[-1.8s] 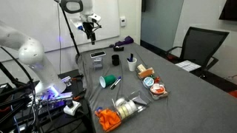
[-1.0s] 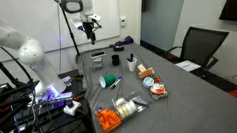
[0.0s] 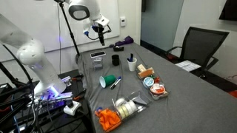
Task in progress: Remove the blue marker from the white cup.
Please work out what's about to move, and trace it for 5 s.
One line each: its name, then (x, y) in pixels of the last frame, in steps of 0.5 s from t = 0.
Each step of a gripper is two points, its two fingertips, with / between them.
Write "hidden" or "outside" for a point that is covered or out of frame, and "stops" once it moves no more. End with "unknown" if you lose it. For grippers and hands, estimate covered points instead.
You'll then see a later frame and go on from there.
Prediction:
gripper: (104, 45)/(102, 38) (113, 46)/(114, 38) (115, 47)/(117, 39) (117, 48)/(119, 40) (124, 52)/(127, 44) (128, 58)/(131, 50) (130, 61)/(133, 54) (130, 62)/(133, 55) (130, 62)/(133, 55) (129, 64)/(132, 57) (130, 65)/(132, 61)

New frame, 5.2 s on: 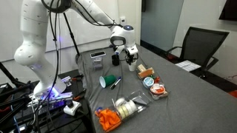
blue-capped gray marker: (131, 62) (132, 63) (133, 62) (134, 62) (134, 60) (134, 58) (133, 50) (126, 45) (123, 56) (124, 66) (127, 74)
gripper: (130, 65)/(132, 62) (131, 64)/(132, 62) (132, 63)/(133, 61) (133, 63)/(134, 61) (133, 63)/(134, 61) (134, 58)/(135, 56) (133, 48)/(134, 46) (127, 45)/(127, 44) (123, 54)/(123, 52) (123, 64)/(124, 63) (128, 71)/(128, 70)

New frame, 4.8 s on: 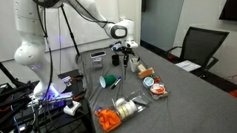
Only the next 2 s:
blue-capped gray marker: (126, 72) (128, 78) (127, 81) stops
gripper: (126, 69)/(126, 68) (129, 74)/(129, 73) (128, 77)/(129, 76) (128, 78)/(129, 75) (129, 75)/(130, 70)

